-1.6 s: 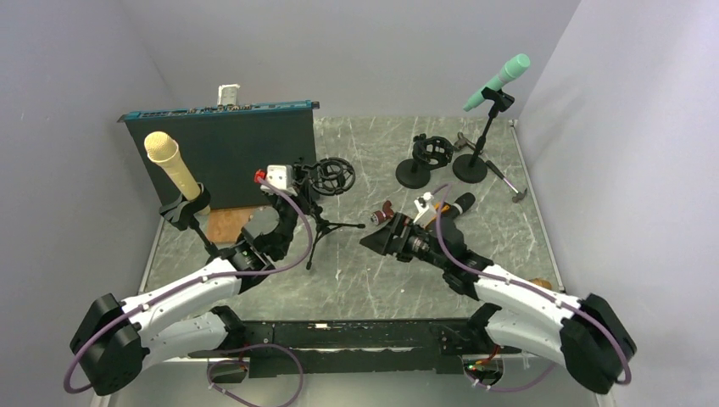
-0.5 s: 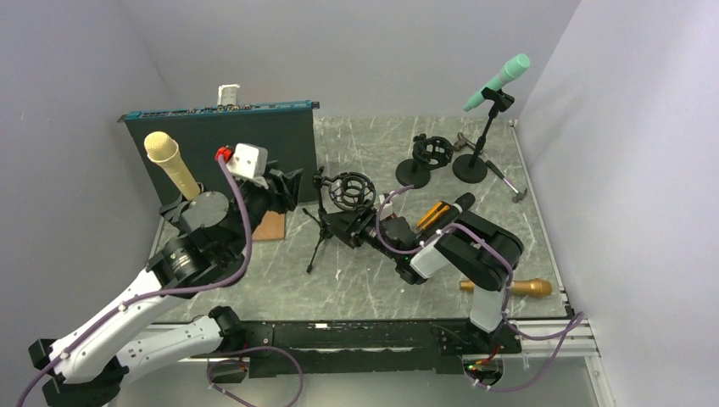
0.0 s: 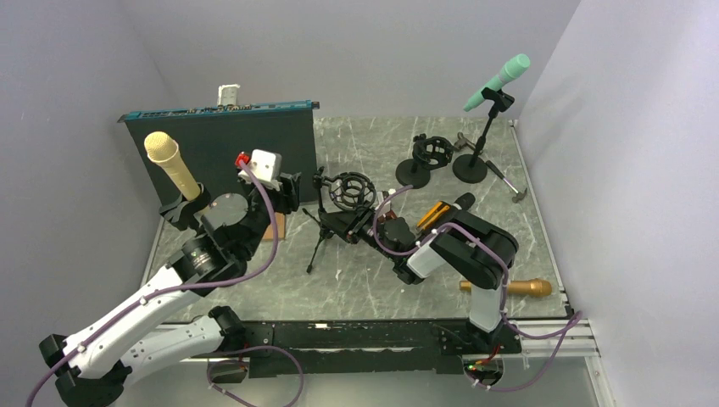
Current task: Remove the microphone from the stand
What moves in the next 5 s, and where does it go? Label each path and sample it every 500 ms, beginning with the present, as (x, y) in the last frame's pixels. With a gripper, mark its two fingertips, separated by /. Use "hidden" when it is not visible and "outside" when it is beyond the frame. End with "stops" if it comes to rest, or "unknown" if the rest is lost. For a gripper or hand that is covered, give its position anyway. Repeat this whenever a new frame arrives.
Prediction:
black tripod stand with shock mount: (338, 211) (338, 212) (338, 212) (339, 212) (339, 212) (338, 212) (337, 211) (331, 207) (326, 206) (334, 211) (313, 206)

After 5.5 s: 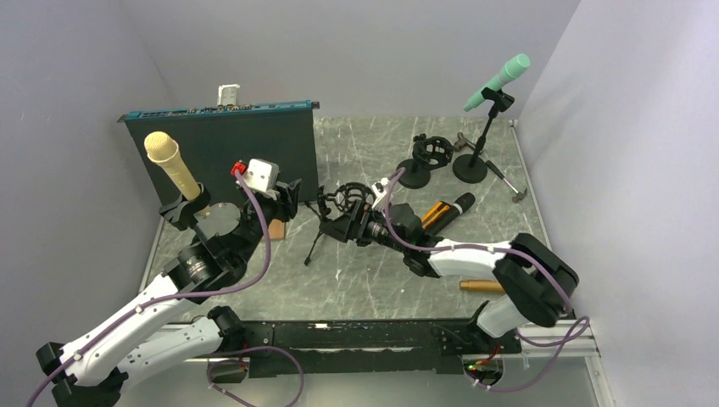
cream microphone: (176, 172) (176, 172) (176, 172) (176, 172) (176, 172) (176, 172) (176, 172) (176, 172) (175, 171) (178, 165) (225, 165)
black round-base microphone stand with clip: (207, 238) (207, 238) (207, 238) (207, 238) (207, 238) (207, 238) (207, 238) (207, 238) (207, 238) (211, 232) (241, 230)
black tripod stand with shock mount: (337, 217) (339, 215) (339, 214) (347, 207) (369, 186) stops
robot's left gripper: (281, 173)/(300, 179) (294, 184)/(315, 190) (300, 236)/(317, 237) (327, 232)/(332, 233) (351, 204)/(361, 205) (335, 198)/(353, 201) (269, 172)/(292, 179) (194, 188)/(222, 192) (157, 190)/(193, 179) (176, 172)/(190, 166) (229, 172)/(242, 174)
robot's right gripper: (321, 228)/(336, 230) (344, 223)/(366, 216) (368, 231)/(391, 221) (386, 242)/(409, 232) (392, 246)/(416, 238) (384, 239)/(410, 231) (360, 233)/(385, 224) (348, 231)/(372, 221) (350, 229)/(374, 220) (354, 232)/(377, 223) (351, 233)/(375, 225)

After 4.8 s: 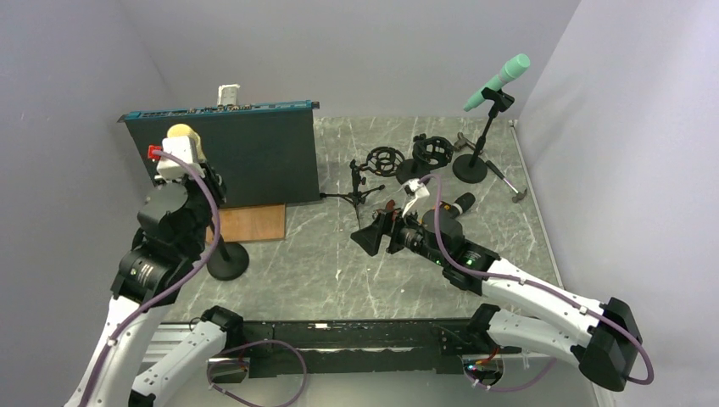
cream microphone: (194, 165) (265, 165) (289, 168) (301, 171) (298, 172) (297, 172) (299, 169) (309, 168) (331, 173) (340, 173) (341, 172)
black round-base microphone stand with clip: (217, 230) (271, 230) (293, 232) (304, 233) (303, 234) (303, 234) (302, 233) (305, 234) (315, 239) stops
robot's left gripper: (197, 170)/(211, 168) (271, 173)/(281, 179) (302, 175)/(310, 183) (302, 174)/(315, 191) (266, 174)/(285, 191) (233, 170)/(257, 177) (237, 168)/(261, 176) (253, 171)/(273, 182) (297, 188)/(309, 210) (311, 187)/(321, 208) (319, 194)/(328, 214)
robot's right gripper: (352, 234)/(376, 226) (350, 233)/(373, 225) (348, 235)/(371, 227) (346, 233)/(370, 222) (325, 208)/(348, 188) (290, 194)/(310, 165) (283, 182)/(305, 159) (294, 180)/(302, 170) (320, 191)/(323, 178) (324, 192)/(325, 180) (328, 191)/(328, 178)

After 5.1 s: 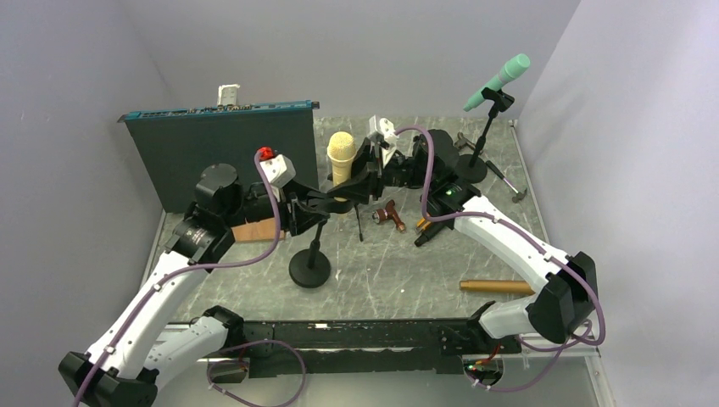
robot's left gripper: (321, 195)/(329, 214) (322, 195)/(332, 216) (323, 198)/(331, 216) (320, 199)/(329, 218) (319, 197)/(327, 217) (326, 198)/(334, 218) (326, 198)/(334, 217) (301, 209)/(313, 228) (313, 207)/(324, 229) (310, 197)/(323, 218) (316, 192)/(326, 214)

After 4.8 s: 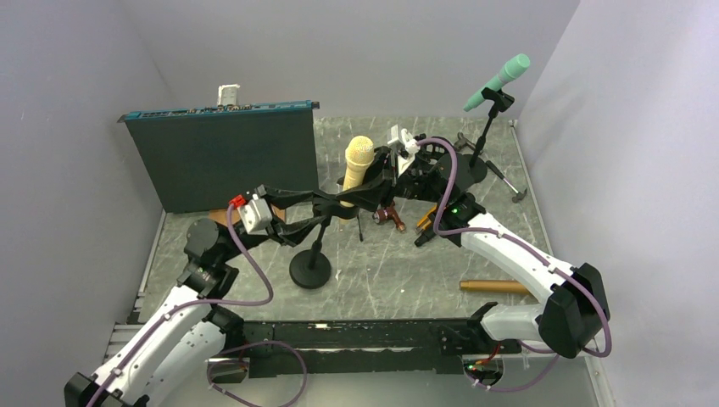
cream microphone: (355, 175) (355, 177) (352, 182) (348, 186) (344, 190) (344, 182) (344, 182) (344, 187) (343, 190) (343, 172) (347, 174)
black round-base microphone stand with clip: (321, 241) (321, 242) (320, 244) (318, 246) (317, 248) (318, 243) (318, 243) (320, 250) (323, 256) (343, 230) (353, 228)
robot's left gripper: (314, 193)/(325, 214) (321, 194)/(328, 214) (318, 189)/(325, 208) (324, 193)/(328, 211) (314, 204)/(321, 223) (296, 209)/(307, 229) (298, 193)/(306, 209) (311, 193)/(312, 211) (315, 218)/(313, 243) (308, 213)/(316, 239) (296, 182)/(308, 199)
robot's right gripper: (336, 195)/(337, 183) (336, 196)/(337, 184) (333, 195)/(334, 183) (333, 198)/(333, 186) (329, 208)/(328, 196) (331, 196)/(331, 184) (331, 202)/(329, 190) (333, 206)/(329, 195) (334, 211)/(329, 200) (334, 193)/(332, 179) (337, 202)/(336, 189)

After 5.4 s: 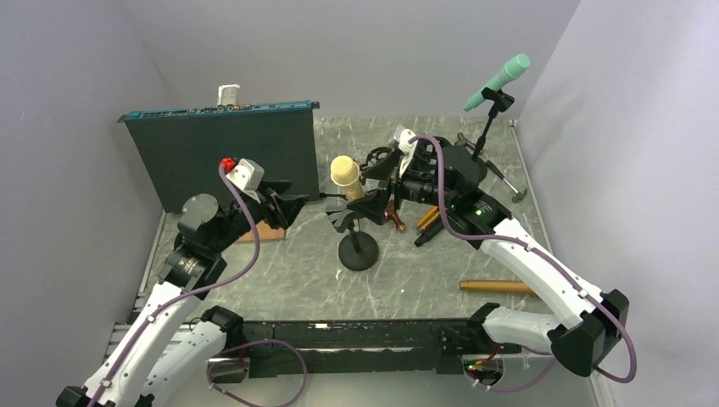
cream microphone: (352, 184) (342, 187) (346, 183) (351, 177) (365, 164) (371, 149) (374, 139) (375, 137) (376, 138) (376, 141) (373, 146)
black round-base microphone stand with clip: (354, 238) (355, 237) (352, 236) (353, 233) (354, 225) (355, 219) (355, 215) (355, 214) (355, 214) (354, 216) (353, 220)
robot's left gripper: (291, 183)/(307, 195) (286, 173)/(303, 177) (332, 195)/(340, 204) (332, 198)/(342, 210) (312, 206)/(325, 223) (322, 209)/(335, 218) (330, 188)/(347, 197) (341, 175)/(359, 188) (346, 171)/(362, 184) (352, 173)/(358, 179) (338, 192)/(346, 202)
robot's right gripper: (347, 204)/(361, 174) (344, 202)/(373, 182) (337, 199)/(369, 175) (338, 191)/(362, 176) (341, 181)/(352, 172) (352, 160)/(362, 154) (356, 148)/(366, 145) (357, 148)/(367, 144) (356, 149)/(366, 145) (357, 150)/(367, 147) (356, 165)/(365, 161)

